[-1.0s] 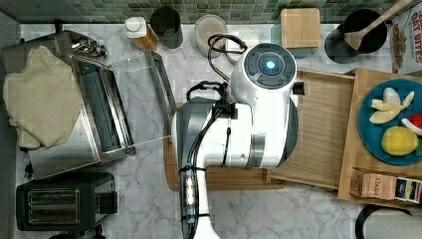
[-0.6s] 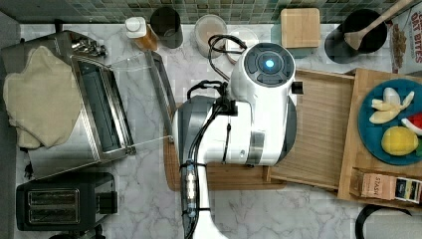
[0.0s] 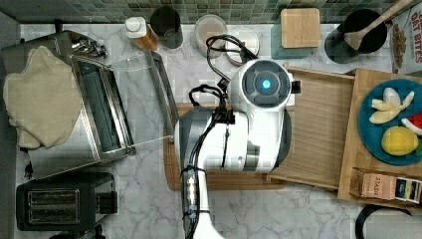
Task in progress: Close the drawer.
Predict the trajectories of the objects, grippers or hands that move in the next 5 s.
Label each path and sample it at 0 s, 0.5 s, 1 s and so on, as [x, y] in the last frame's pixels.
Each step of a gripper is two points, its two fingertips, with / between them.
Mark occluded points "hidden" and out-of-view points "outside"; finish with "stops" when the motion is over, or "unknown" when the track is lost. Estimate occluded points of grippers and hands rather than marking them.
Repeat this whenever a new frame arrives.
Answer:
wooden drawer: [313, 127] [313, 127] [313, 127] [313, 127] [313, 127] [313, 127] [314, 127] [322, 129] [337, 131] [364, 134] [371, 135]
gripper: [241, 103]/[236, 99] [238, 122]/[233, 120] [238, 125]/[233, 123] [243, 119]/[238, 118] [244, 122]/[238, 121] [248, 119]/[243, 117] [256, 115]/[251, 114] [264, 117]/[259, 117] [281, 119]/[275, 119] [316, 125]/[311, 124] [326, 125]/[320, 124]

